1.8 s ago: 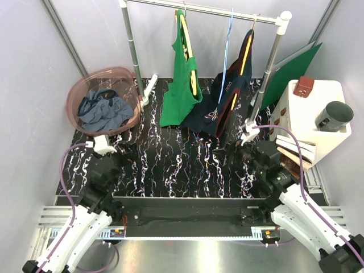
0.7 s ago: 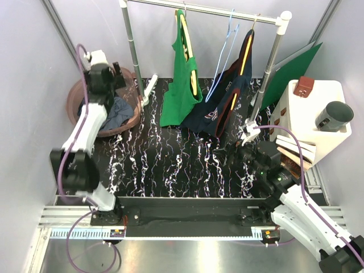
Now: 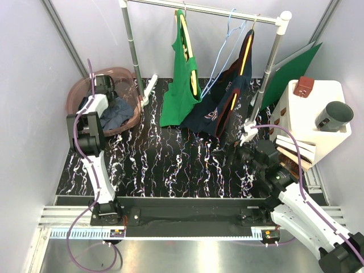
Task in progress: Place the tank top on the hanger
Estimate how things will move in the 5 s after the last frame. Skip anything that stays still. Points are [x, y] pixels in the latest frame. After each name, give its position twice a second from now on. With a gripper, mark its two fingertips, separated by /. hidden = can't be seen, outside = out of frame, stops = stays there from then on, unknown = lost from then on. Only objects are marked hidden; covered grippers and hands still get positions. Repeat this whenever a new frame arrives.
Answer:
blue-grey tank top: [105, 110] [103, 98] [110, 90] [137, 96] [163, 134] [170, 148] [167, 146] [169, 150] [173, 153] [176, 155] [176, 155]
robot's left gripper: [100, 108]/[108, 105] [91, 76]/[91, 76] [88, 49]/[88, 49] [108, 31]/[108, 31] [162, 142]/[177, 147] [144, 144]/[162, 146] [130, 152]/[148, 150] [132, 153]/[149, 150] [141, 150]/[156, 148] [145, 144]/[156, 141] [155, 141]/[158, 140]
robot's right gripper: [212, 152]/[227, 146] [213, 152]/[227, 145] [213, 152]/[227, 145] [213, 152]/[227, 146] [212, 153]/[226, 147] [192, 171]/[206, 161] [168, 164]/[183, 154] [187, 162]/[187, 162] [201, 174]/[201, 174] [202, 176]/[202, 176] [200, 177]/[207, 176]

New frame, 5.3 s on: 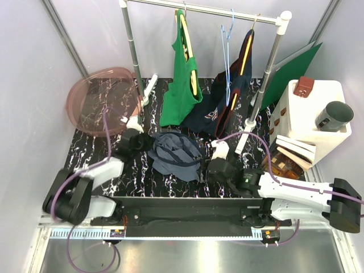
blue-grey tank top: [176, 156] [174, 150] [167, 133] [158, 126] [163, 151] [164, 154] [164, 154] [166, 154] [169, 152] stops
robot's left gripper: [154, 138]/[154, 138] [143, 131]/[143, 131] [131, 87]/[131, 87] [121, 73]/[121, 73] [161, 125]/[161, 125] [164, 134]/[164, 134] [165, 135]/[165, 135] [148, 134]/[165, 140] [144, 166]/[158, 164] [153, 163]/[160, 161] [153, 156]/[153, 156]
robot's right gripper: [198, 171]/[210, 168] [195, 164]/[198, 164] [196, 122]/[196, 122] [205, 124]/[205, 124] [190, 154]/[204, 146] [182, 158]/[194, 148] [179, 148]/[184, 143] [191, 138]/[191, 138] [195, 139]/[195, 139] [195, 140]/[195, 140] [199, 142]/[199, 142]

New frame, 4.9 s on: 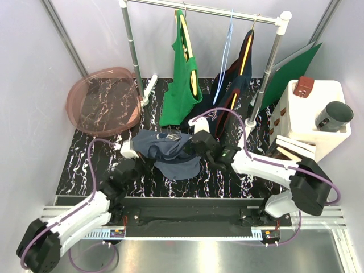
blue-grey tank top: [169, 152] [162, 137] [163, 150] [166, 156] stops
light blue wire hanger: [224, 59] [222, 60] [224, 60] [222, 60] [224, 60] [223, 60] [227, 60] [228, 56] [225, 53] [219, 70] [226, 92]
robot's left gripper: [154, 158]/[154, 158] [127, 116]/[127, 116] [134, 143]/[134, 143] [143, 152]/[143, 152] [147, 154]/[147, 154] stops
robot's right gripper: [199, 142]/[199, 142] [205, 125]/[205, 125] [202, 153]/[203, 153] [192, 161]/[208, 149] [190, 88]/[214, 80] [210, 53]/[235, 51] [221, 56]/[235, 55] [228, 54]/[228, 54] [229, 47]/[229, 47] [216, 71]/[216, 71] [241, 90]/[241, 90]

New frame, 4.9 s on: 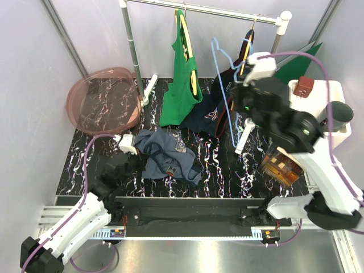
blue-grey tank top: [168, 156] [167, 157] [167, 157] [166, 157] [165, 156] [168, 156] [169, 156] [167, 156] [167, 157] [163, 160] [161, 163]
light blue wire hanger: [229, 88] [215, 112] [201, 136] [195, 157] [195, 169] [189, 169] [185, 169] [183, 172] [181, 173] [177, 177] [174, 175]
robot's left gripper: [148, 155]/[148, 155] [147, 156]/[147, 156] [145, 156]/[145, 156] [143, 155]/[143, 155] [143, 154]/[143, 154] [152, 151]/[152, 151] [148, 150]/[164, 158] [142, 143]/[157, 153] [163, 151]/[169, 164] [173, 162]/[174, 170] [174, 170]/[174, 170]
robot's right gripper: [233, 90]/[233, 90] [223, 88]/[223, 88] [179, 131]/[179, 131] [202, 157]/[202, 157] [201, 168]/[201, 168] [193, 168]/[193, 168] [190, 166]/[190, 166] [189, 171]/[189, 171] [190, 173]/[190, 173] [187, 177]/[187, 177] [186, 173]/[186, 173]

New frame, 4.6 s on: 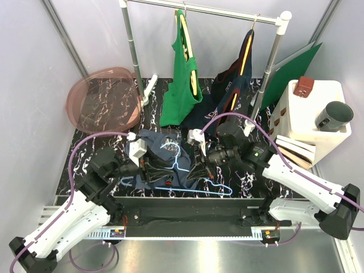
blue-grey tank top: [162, 161] [161, 164] [160, 166] [159, 168] [158, 167] [157, 166] [159, 166] [164, 164] [168, 161] stops
light blue wire hanger: [176, 178] [172, 174] [169, 169] [164, 166] [161, 164] [160, 164] [160, 164] [163, 165] [166, 166] [168, 166] [169, 166]
robot's left gripper: [173, 166]/[174, 170] [174, 169]/[174, 169] [172, 160]/[172, 160] [165, 155]/[165, 155] [162, 153]/[162, 153] [162, 152]/[162, 152] [161, 152]/[161, 152] [163, 154]/[163, 154] [163, 158]/[163, 158] [166, 159]/[166, 159] [167, 160]/[167, 160]
robot's right gripper: [186, 176]/[186, 176] [187, 170]/[187, 169] [190, 156]/[201, 139] [191, 165]/[202, 153] [175, 200]/[183, 189] [177, 198]/[183, 191] [180, 193]/[180, 193] [208, 163]/[208, 163] [218, 154]/[218, 154] [223, 148]/[223, 148] [221, 147]/[221, 147]

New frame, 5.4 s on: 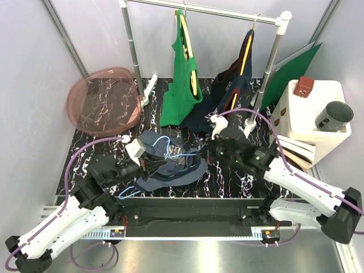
blue-grey tank top: [168, 162] [169, 163] [171, 164] [172, 166] [172, 168] [173, 172] [174, 175] [176, 170] [174, 155] [166, 132] [160, 115]
light blue wire hanger: [169, 167] [169, 167] [174, 170] [174, 171] [172, 172] [170, 175] [173, 173] [182, 155] [183, 127] [166, 95] [156, 64]
robot's left gripper: [167, 160]/[167, 160] [167, 160]/[167, 160] [169, 165]/[169, 165] [173, 164]/[173, 164] [170, 169]/[170, 169] [167, 169]/[167, 169] [167, 168]/[167, 168] [163, 140]/[169, 162] [123, 132]/[143, 135] [111, 143]/[132, 142] [111, 144]/[133, 144]
robot's right gripper: [199, 153]/[199, 153] [190, 158]/[204, 151] [204, 163]/[216, 148] [202, 176]/[210, 159] [203, 179]/[210, 163] [204, 186]/[205, 177] [205, 184]/[205, 184] [209, 170]/[209, 170] [209, 142]/[209, 142] [183, 114]/[183, 114] [171, 73]/[171, 73]

